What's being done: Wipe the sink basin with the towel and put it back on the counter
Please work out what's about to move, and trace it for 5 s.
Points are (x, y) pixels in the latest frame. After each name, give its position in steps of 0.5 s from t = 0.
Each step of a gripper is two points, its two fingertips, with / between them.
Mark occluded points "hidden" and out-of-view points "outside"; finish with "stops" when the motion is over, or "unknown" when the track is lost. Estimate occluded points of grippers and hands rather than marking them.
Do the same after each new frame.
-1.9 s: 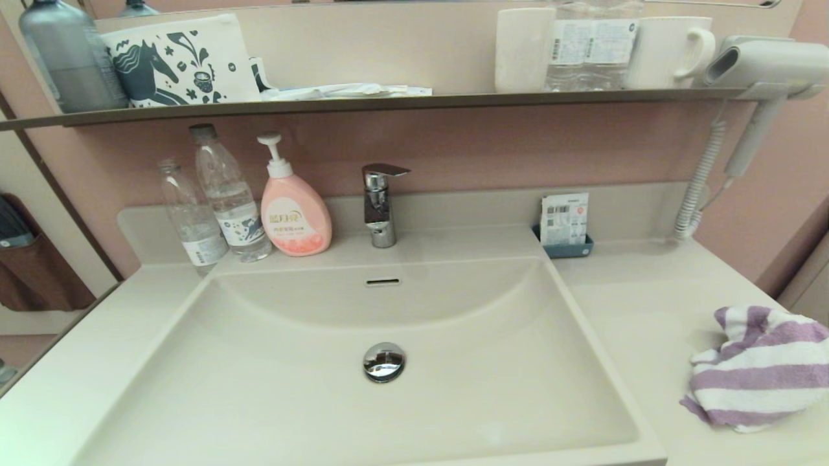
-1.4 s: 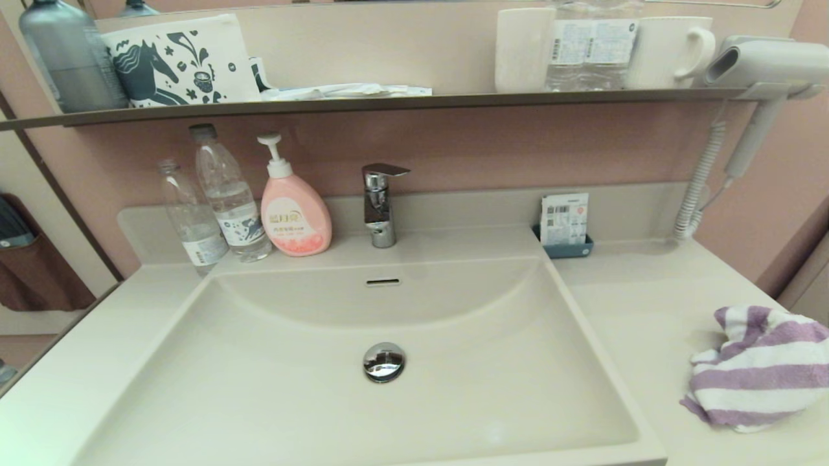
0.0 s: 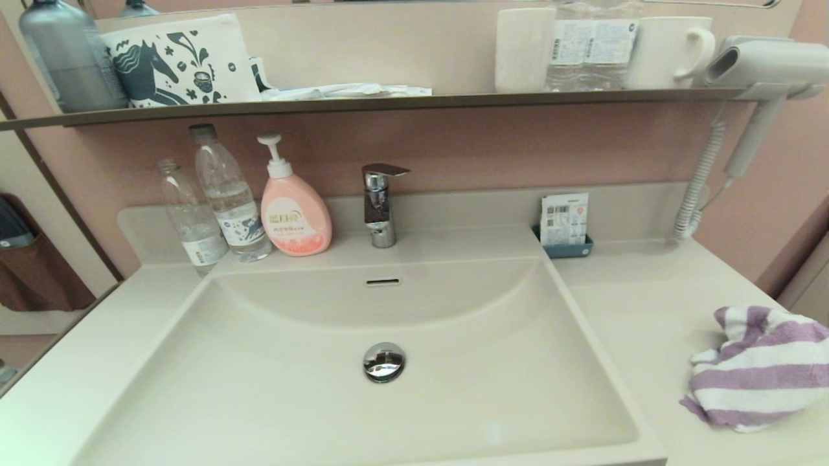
robot's left gripper: outside outside (127, 239)/(129, 239) (274, 211)/(275, 211) (361, 207)/(362, 208) (406, 191)/(407, 191) (411, 177)/(412, 177) (397, 159)/(398, 159) (388, 175)/(389, 175) (355, 168)/(356, 168) (349, 147)/(350, 147)

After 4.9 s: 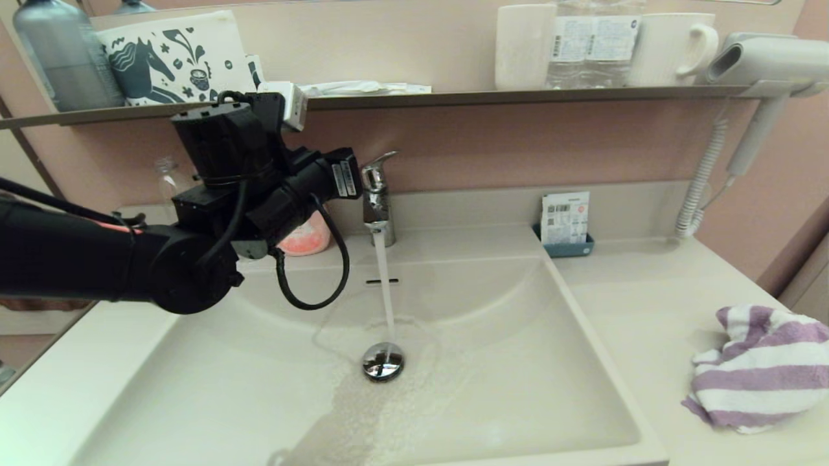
robot's left gripper: (349, 151)/(350, 151) (351, 131)/(352, 131) (362, 130)/(363, 130) (378, 145)/(379, 145) (394, 174)/(395, 174) (373, 174)/(374, 174) (273, 207)/(275, 207) (83, 254)/(85, 254) outside outside outside

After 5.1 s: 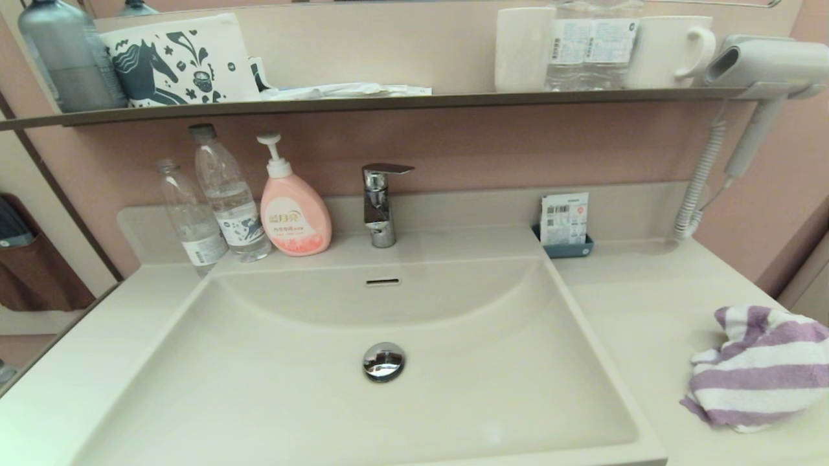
purple and white striped towel: (762, 368) (762, 368) (762, 368) (762, 368) (762, 368) (761, 368) (756, 369) (751, 371) (750, 370) (756, 334) (642, 217)
robot's right gripper: outside outside outside outside outside (792, 333)/outside (754, 341)/outside (729, 352)/(812, 349) (756, 348)/(786, 347) (772, 303)/(781, 304) (674, 147)/(682, 151)

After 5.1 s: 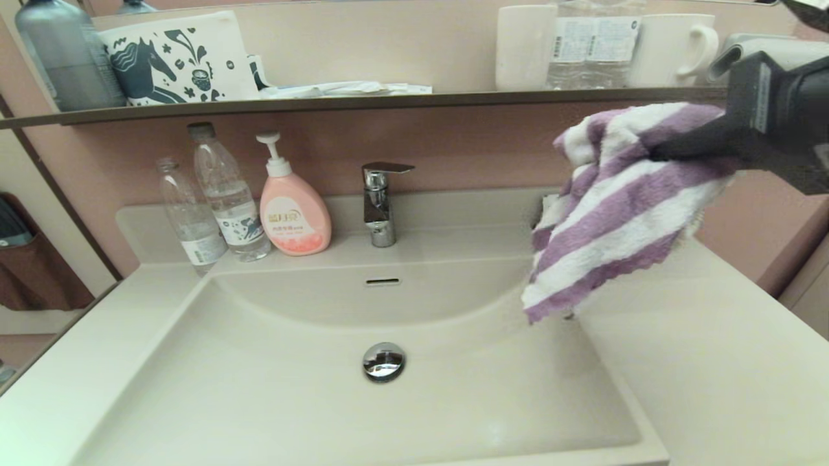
purple and white striped towel: (626, 201) (525, 314) (471, 358) (421, 398) (379, 419) (359, 386) (339, 354) (376, 339) (428, 351) (435, 403) (395, 405)
robot's right gripper: (653, 149)/(661, 153) (525, 258)/(532, 259) (504, 343)/(511, 343) (432, 394)/(438, 393) (369, 401)/(376, 400) (316, 358)/(323, 357) (344, 314)/(350, 313) (405, 310)/(410, 309) (469, 321)/(474, 319) (475, 398)/(481, 395) (387, 384)/(394, 382)

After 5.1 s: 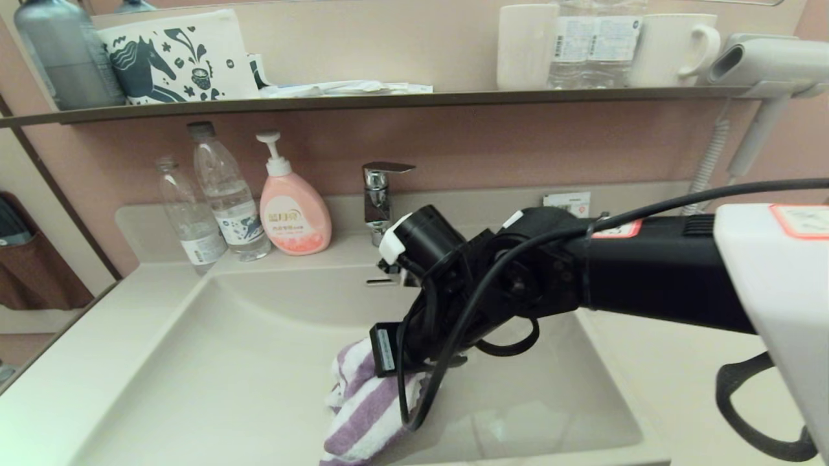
purple and white striped towel: (378, 399) (459, 288) (422, 219) (424, 240) (446, 245) (484, 241) (446, 255) (448, 257) (469, 254) (465, 259) (437, 272)
robot's right gripper: (380, 362)/(387, 361) (451, 253)/(457, 256) (422, 187)/(428, 189) (434, 213)/(439, 213) (471, 221)/(477, 221) (511, 223)/(517, 223) (464, 231)/(470, 231) (449, 238)/(455, 237) (506, 234)/(512, 234) (484, 232)/(489, 232) (425, 245)/(430, 244)

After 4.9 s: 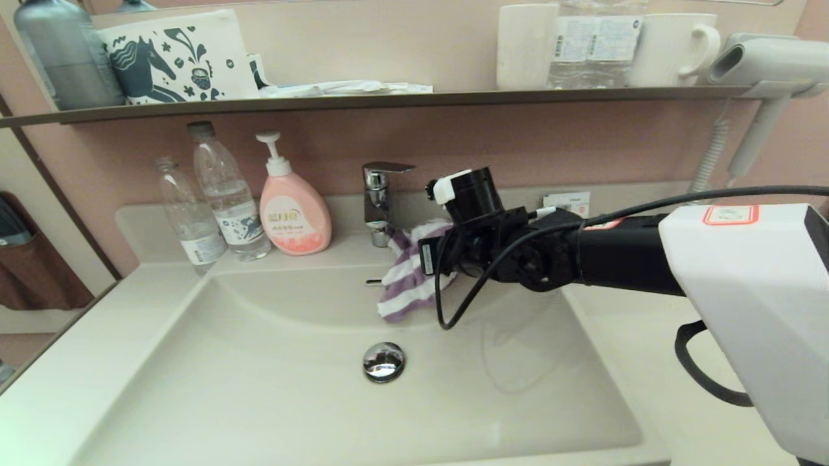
purple and white striped towel: (424, 269) (474, 278) (525, 287) (580, 291) (650, 277) (719, 263) (751, 283) (761, 300) (767, 316) (771, 340) (760, 347)
white printed sachet: (565, 221) hidden hidden hidden hidden (604, 263) stops
robot's right gripper: (430, 244)/(435, 243) (460, 231)/(465, 231) (529, 245)/(535, 245) (584, 244)/(591, 245) (651, 202)/(660, 203) (740, 202)/(751, 205) (766, 226)/(777, 228) (773, 242)/(785, 244) (779, 258)/(791, 259) (794, 269)/(806, 271) (775, 292)/(786, 294)

